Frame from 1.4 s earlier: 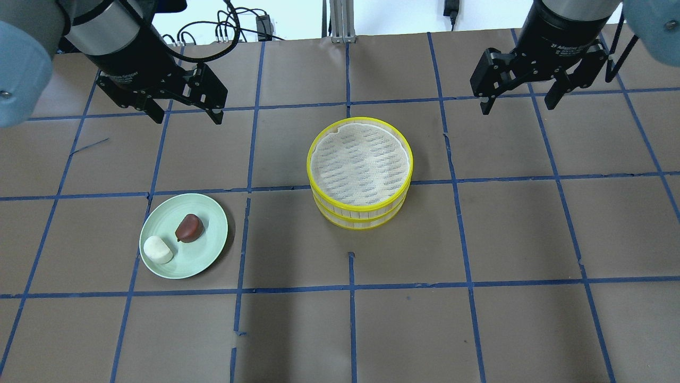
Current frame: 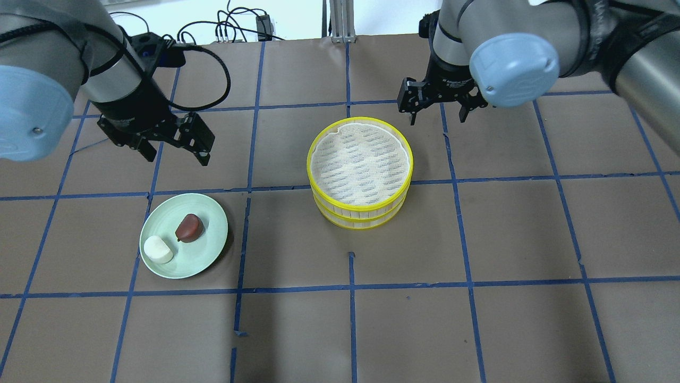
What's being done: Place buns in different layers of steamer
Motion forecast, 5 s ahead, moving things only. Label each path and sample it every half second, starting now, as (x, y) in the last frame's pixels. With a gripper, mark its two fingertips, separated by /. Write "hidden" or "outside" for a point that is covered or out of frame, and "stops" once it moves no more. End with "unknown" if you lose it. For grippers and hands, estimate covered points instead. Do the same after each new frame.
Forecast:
white bun: (157, 250) (157, 250) (157, 250) (158, 247) (159, 227) (161, 207) (225, 186) (300, 165) (335, 170) (333, 173) (339, 170)
yellow steamer layer with white liner: (360, 167) (360, 165) (359, 163) (366, 160) (418, 151) (469, 141) (482, 144) (490, 149) (493, 150) (472, 142) (420, 137)
robot's left gripper: (151, 163)/(200, 167) (126, 215)/(169, 217) (126, 230)/(167, 234) (133, 237)/(171, 241) (144, 243)/(161, 244) (155, 208)/(157, 208) (214, 144)/(217, 144) (314, 136)/(316, 135) (334, 158)/(354, 148) (254, 144)/(293, 142) (171, 212)/(210, 215)
robot's right gripper: (411, 124)/(456, 123) (396, 149)/(435, 150) (400, 162)/(415, 162) (409, 158)/(413, 158) (446, 142)/(451, 142) (518, 131)/(522, 131) (540, 138)/(544, 138) (541, 142)/(545, 141) (540, 144)/(544, 144) (533, 132)/(537, 132) (455, 140)/(459, 140)

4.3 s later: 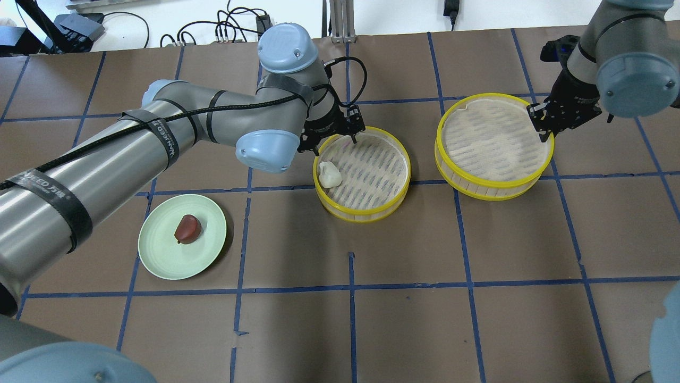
brown bun: (188, 228) (188, 228) (188, 228) (190, 211) (192, 188) (231, 161) (269, 133) (306, 112) (339, 128) (354, 138) (350, 139)
yellow steamer layer with white liner: (494, 147) (442, 137) (392, 141) (371, 149) (360, 159) stops
robot's left gripper: (302, 148)/(338, 139) (195, 179)/(235, 182) (163, 231)/(201, 234) (171, 235)/(198, 236) (187, 192)/(193, 192) (209, 133)/(213, 133) (246, 118)/(250, 116) (309, 115)/(312, 113) (328, 133)/(342, 122) (311, 141)/(345, 115) (228, 125)/(270, 112)
robot's right gripper: (542, 137)/(546, 136) (493, 134)/(497, 135) (422, 152)/(426, 153) (409, 159)/(413, 160) (408, 162)/(412, 163) (409, 163)/(413, 163) (409, 163)/(413, 164) (404, 159)/(425, 162) (450, 113)/(495, 123) (495, 79)/(554, 86) (491, 94)/(552, 92)

